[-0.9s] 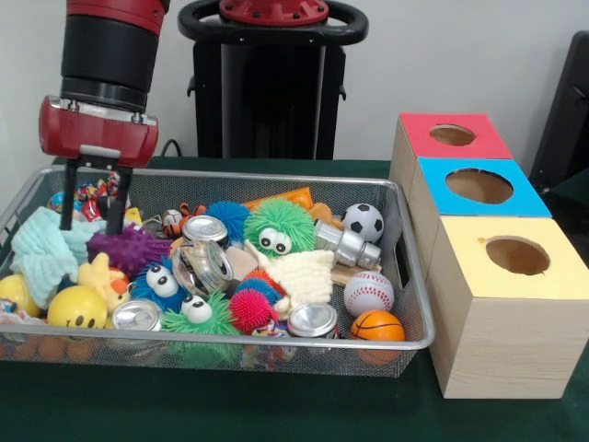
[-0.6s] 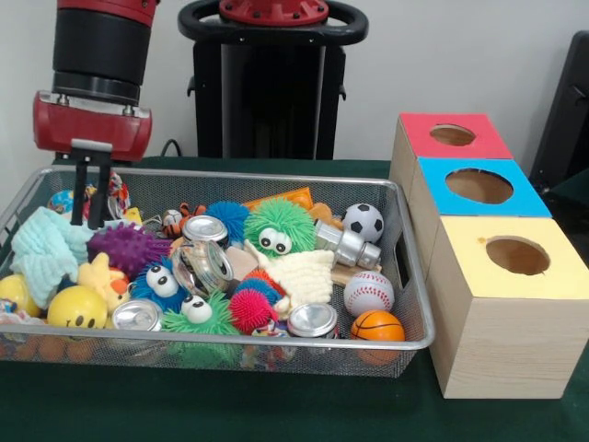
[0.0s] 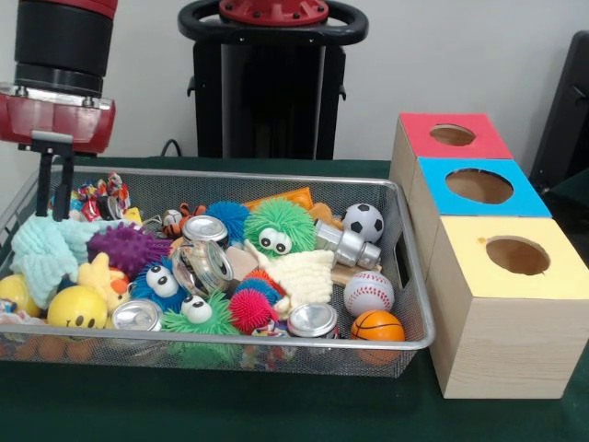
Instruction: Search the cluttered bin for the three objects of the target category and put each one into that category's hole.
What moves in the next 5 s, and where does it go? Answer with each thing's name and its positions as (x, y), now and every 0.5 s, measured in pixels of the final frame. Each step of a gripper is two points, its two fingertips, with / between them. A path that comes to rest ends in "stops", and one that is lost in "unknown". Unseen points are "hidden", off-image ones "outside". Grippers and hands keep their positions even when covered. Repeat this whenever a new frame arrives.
gripper: (49, 218)/(49, 218) (28, 227)/(28, 227) (40, 233)/(40, 233) (64, 234)/(21, 233) (67, 235)/(25, 234) (86, 249)/(45, 249) (97, 259)/(59, 260) (83, 259)/(83, 259) (90, 259)/(90, 259) (114, 258)/(77, 260) (90, 257)/(52, 257)

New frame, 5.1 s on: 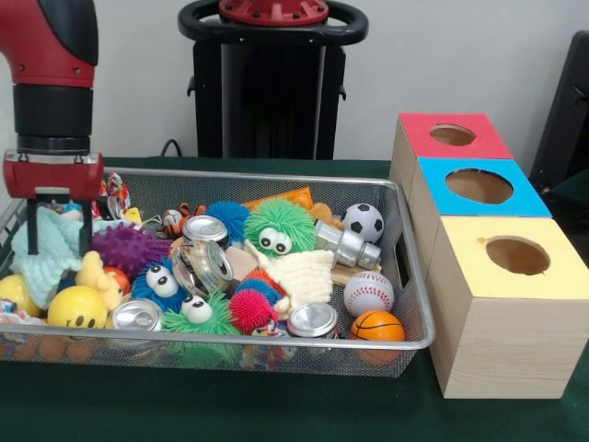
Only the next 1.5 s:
light blue cloth: (52, 250) (52, 250) (63, 249) (72, 254)
purple spiky toy: (128, 250) (128, 250) (139, 246) (139, 245)
yellow plush duck: (98, 282) (98, 282) (103, 281) (115, 279)
gripper: (80, 256)/(43, 257) (56, 256)/(18, 258) (94, 269)/(59, 273) (99, 280)/(79, 282)

